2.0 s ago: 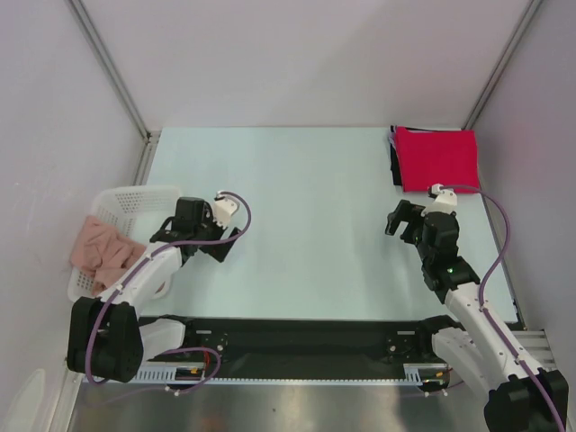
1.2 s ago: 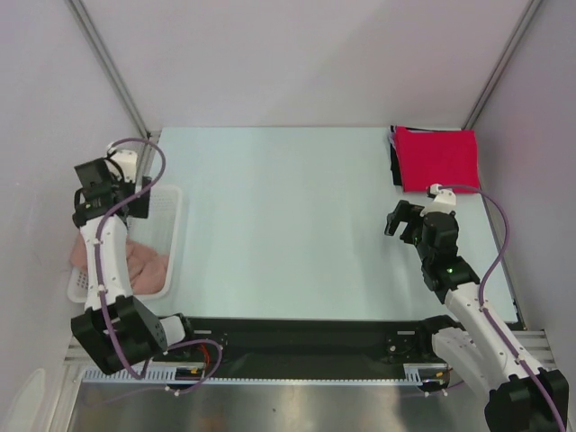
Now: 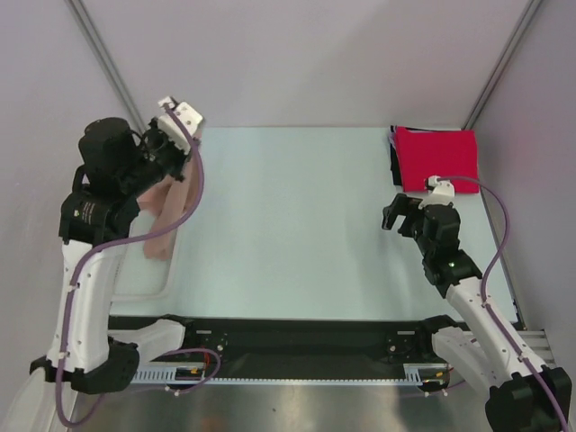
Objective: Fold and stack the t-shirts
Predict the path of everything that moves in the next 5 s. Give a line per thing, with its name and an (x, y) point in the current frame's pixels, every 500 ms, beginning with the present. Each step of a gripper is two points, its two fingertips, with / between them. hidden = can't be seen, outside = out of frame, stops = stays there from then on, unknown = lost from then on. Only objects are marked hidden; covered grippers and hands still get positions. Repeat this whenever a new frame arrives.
pink printed t-shirt: (168, 203) (263, 196) (276, 211) (288, 220) (291, 220) (285, 220) (262, 237) (264, 237) (304, 237) (324, 251) (322, 251)
robot's left gripper: (198, 140)/(198, 140) (283, 165)/(283, 165) (249, 169)/(249, 169) (228, 186)/(247, 198) (228, 230)/(242, 249) (246, 226)/(247, 227) (186, 169)/(186, 169) (239, 164)/(239, 164) (341, 176)/(341, 176) (362, 197)/(367, 222) (275, 253)/(281, 272)
robot's right gripper: (385, 209)/(415, 213) (375, 201)/(404, 203) (346, 225)/(372, 222) (292, 266)/(313, 247) (296, 255)/(296, 255) (301, 243)/(301, 243) (266, 234)/(266, 234) (309, 216)/(309, 216) (358, 251)/(360, 251) (414, 223)/(431, 241) (371, 205)/(388, 213)

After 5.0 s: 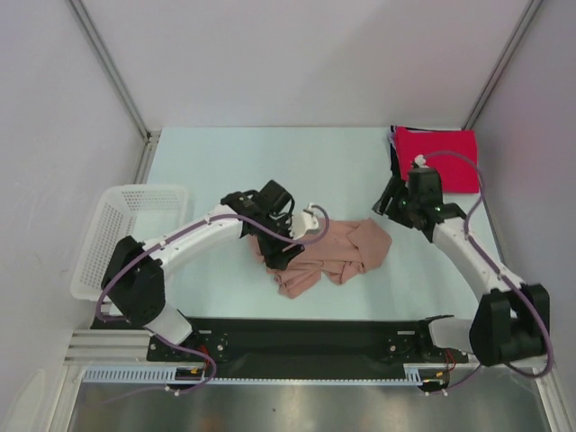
pink printed t-shirt: (322, 251) (323, 251) (323, 251) (315, 230) (300, 187) (298, 197) (301, 204) (301, 207) (301, 208) (301, 210) (301, 220)
robot's left gripper: (279, 249)/(285, 268) (276, 261)/(281, 281) (283, 277)/(283, 277) (251, 200)/(251, 200) (185, 97)/(185, 97) (213, 237)/(218, 245) (216, 234)/(222, 246) (245, 237)/(250, 251) (247, 241)/(247, 242) (245, 250)/(245, 250) (243, 278)/(243, 278)
robot's right gripper: (374, 208)/(391, 215) (349, 219)/(367, 221) (364, 230)/(370, 230) (376, 179)/(376, 179) (393, 95)/(393, 95) (373, 227)/(373, 227) (386, 258)/(397, 265) (384, 256)/(400, 268) (370, 277)/(389, 285) (360, 270)/(375, 272) (377, 268)/(377, 268)

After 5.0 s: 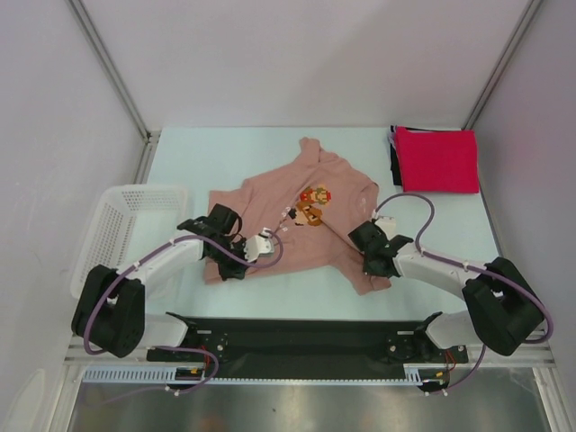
pink printed t-shirt: (301, 220) (308, 222) (308, 222) (309, 222) (304, 190) (291, 153) (304, 160) (301, 172) (293, 119) (300, 157) (304, 187)
robot's left gripper: (243, 277)/(243, 277) (233, 268)/(236, 283) (226, 263)/(232, 285) (222, 274)/(225, 285) (212, 233)/(212, 233) (144, 95)/(144, 95) (164, 158)/(164, 158) (173, 119)/(173, 119) (167, 80)/(167, 80) (210, 197)/(210, 197) (207, 218)/(215, 229)
robot's right gripper: (376, 268)/(376, 269) (399, 259)/(399, 259) (401, 259)/(401, 259) (401, 259)/(401, 259) (396, 222)/(396, 222) (423, 70)/(423, 70) (457, 130)/(457, 130) (431, 66)/(431, 66) (425, 27)/(425, 27) (396, 178)/(396, 178) (390, 206)/(390, 206)

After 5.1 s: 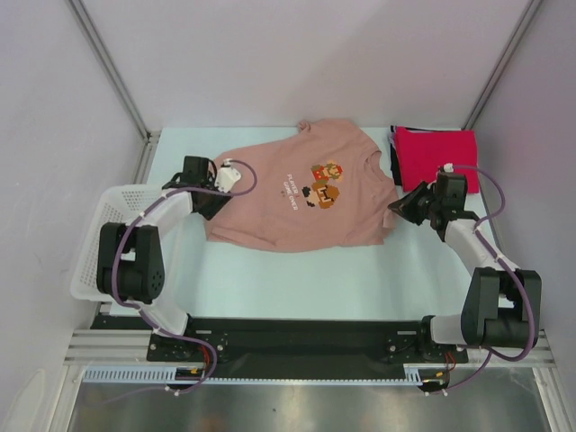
pink printed t-shirt: (304, 191) (304, 191) (304, 191) (304, 190) (304, 189) (304, 189) (304, 189) (304, 185) (304, 174) (311, 189) (284, 168)
robot's left gripper: (202, 200)/(214, 212) (216, 222)/(222, 237) (220, 231)/(220, 233) (226, 206)/(229, 214) (224, 203)/(227, 208) (227, 217)/(229, 226) (230, 212)/(232, 222) (232, 216)/(232, 216) (179, 179)/(179, 179) (114, 139)/(114, 139) (140, 94)/(140, 94)
robot's right gripper: (390, 206)/(390, 206) (390, 206)/(390, 206) (390, 205)/(390, 205) (390, 204)/(390, 204) (391, 204)/(391, 204) (392, 205)/(392, 205) (393, 205)/(393, 205) (396, 204)/(396, 204) (417, 179)/(417, 179) (469, 139)/(469, 139) (422, 64)/(422, 64)

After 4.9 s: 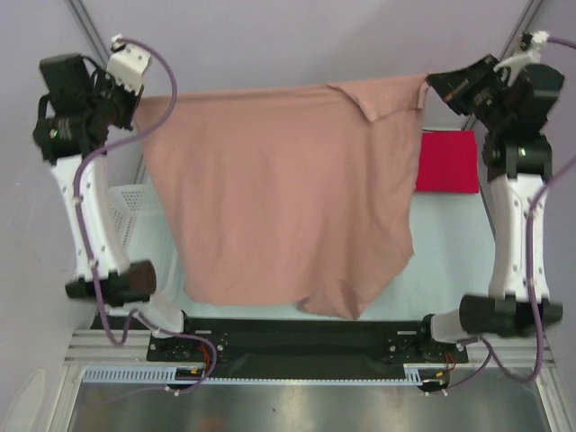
pink printed t-shirt: (286, 192) (278, 99) (295, 147) (303, 205) (303, 208) (302, 203) (302, 202) (302, 202) (305, 204) (309, 216) (308, 231)
robot's left gripper: (132, 103)/(132, 103) (127, 67)/(127, 67) (167, 169)/(167, 169) (187, 251)/(187, 251) (190, 237)/(190, 237) (196, 223)/(196, 223) (195, 213)/(205, 222) (198, 232)/(205, 244) (200, 248)/(200, 248) (196, 256)/(196, 256) (186, 261)/(195, 278)
robot's right gripper: (432, 76)/(432, 76) (432, 13)/(432, 13) (418, 148)/(418, 148) (400, 261)/(400, 261) (394, 245)/(394, 245) (393, 210)/(393, 210) (389, 199)/(398, 205) (395, 237)/(409, 246) (401, 249)/(401, 249) (411, 262)/(411, 262) (421, 264)/(431, 283)

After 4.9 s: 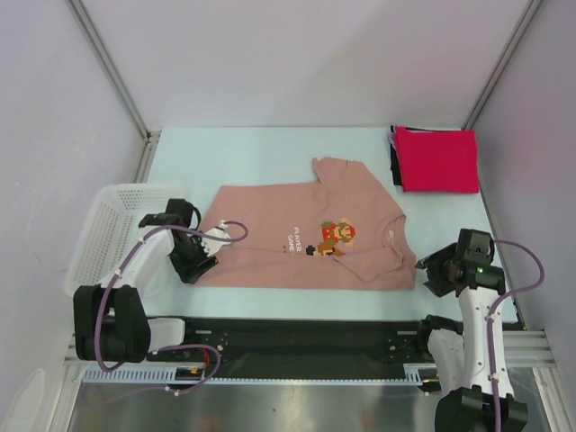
pink printed t-shirt: (308, 231) (306, 232) (304, 232) (304, 232) (304, 236) (304, 251) (304, 255) (304, 255) (304, 254) (303, 245) (303, 242)
robot's left gripper: (187, 266)/(195, 282) (194, 170)/(206, 179) (218, 182)/(231, 190) (233, 195)/(233, 196) (225, 193)/(225, 193) (215, 241)/(219, 247) (210, 217)/(218, 228) (226, 231)/(232, 240) (228, 235)/(228, 235) (192, 186)/(192, 186) (195, 204)/(195, 204)
robot's right gripper: (418, 266)/(426, 282) (418, 172)/(432, 185) (360, 154)/(378, 157) (357, 168)/(357, 168) (369, 178)/(369, 178) (382, 237)/(382, 237) (383, 240)/(383, 240) (383, 239)/(383, 239) (385, 238)/(385, 238) (390, 181)/(390, 181) (392, 194)/(392, 194)

